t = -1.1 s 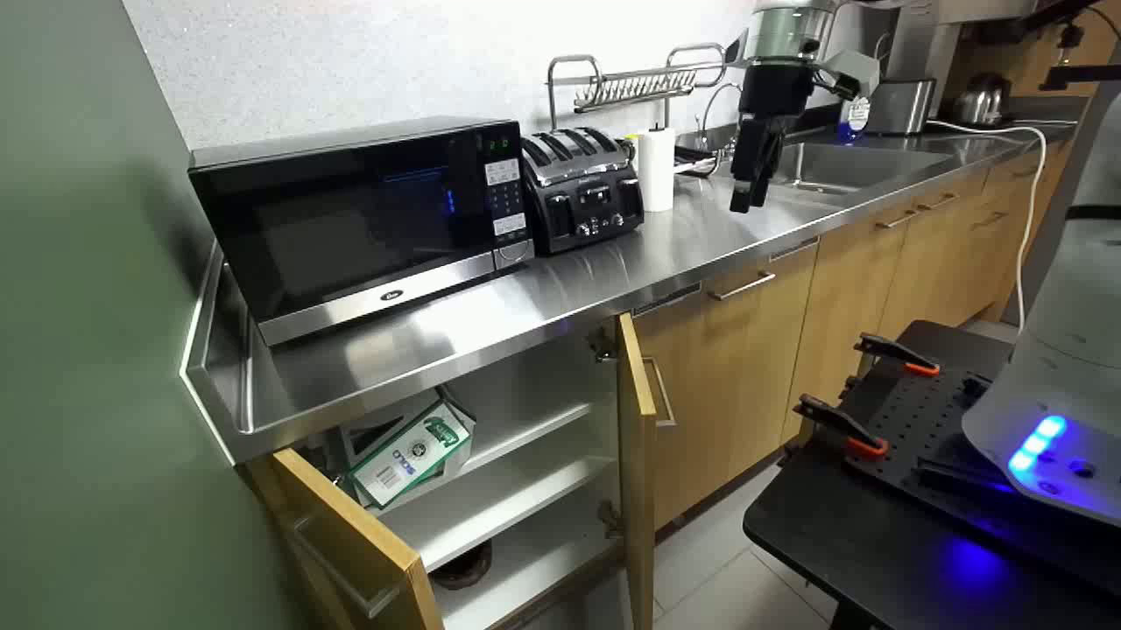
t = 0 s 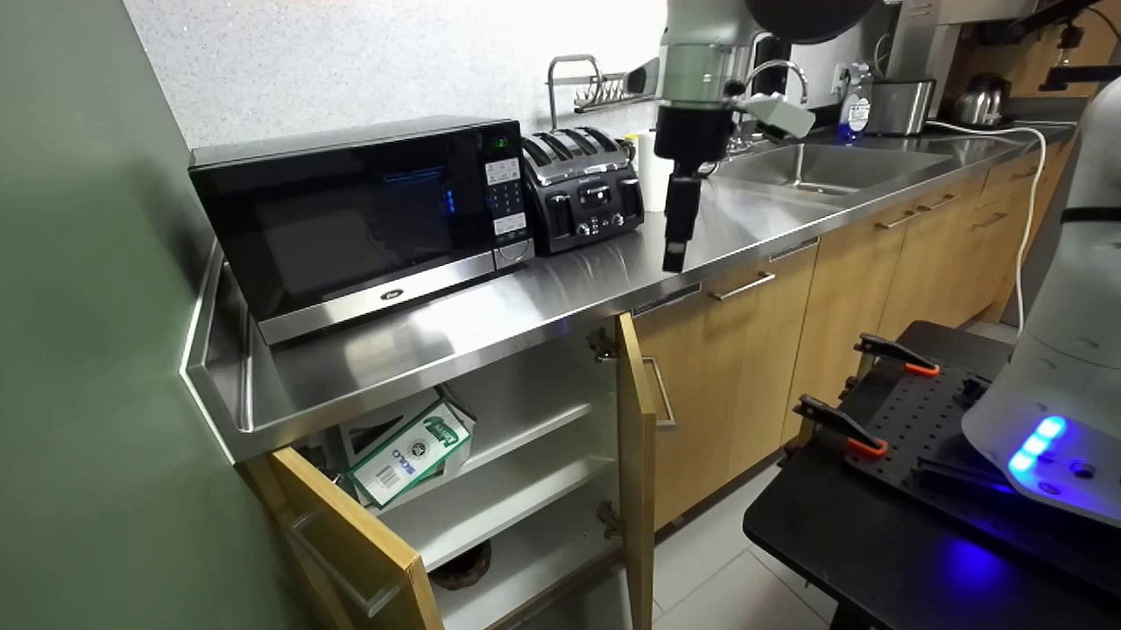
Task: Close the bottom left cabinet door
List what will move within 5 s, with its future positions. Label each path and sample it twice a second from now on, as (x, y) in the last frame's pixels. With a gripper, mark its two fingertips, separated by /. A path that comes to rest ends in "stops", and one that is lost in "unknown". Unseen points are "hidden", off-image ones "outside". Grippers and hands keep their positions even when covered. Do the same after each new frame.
gripper: (668, 245)/(668, 271) (562, 311)/(576, 359) (549, 316)/(563, 364) (457, 328)/(476, 382) (378, 422)/(401, 453) (404, 481)/(404, 481) (371, 499)/(371, 499) (360, 533)/(360, 533) (356, 538)/(357, 538) (309, 555)/(310, 555) (349, 543)/(349, 544)

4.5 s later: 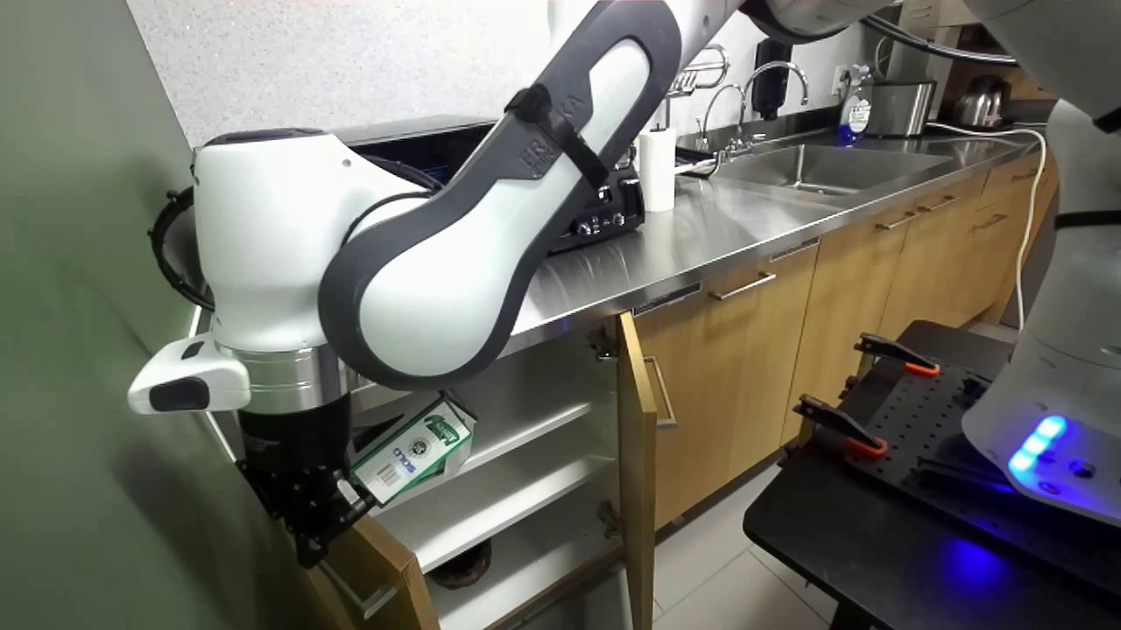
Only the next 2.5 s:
wooden cabinet door with metal handle: (347, 551) (356, 549) (366, 548) (390, 533) (405, 521) (404, 516)
gripper: (312, 554)/(313, 554) (347, 543)/(347, 544) (382, 531)/(383, 531) (428, 463)/(428, 463) (451, 415)/(452, 415) (467, 397)/(468, 397)

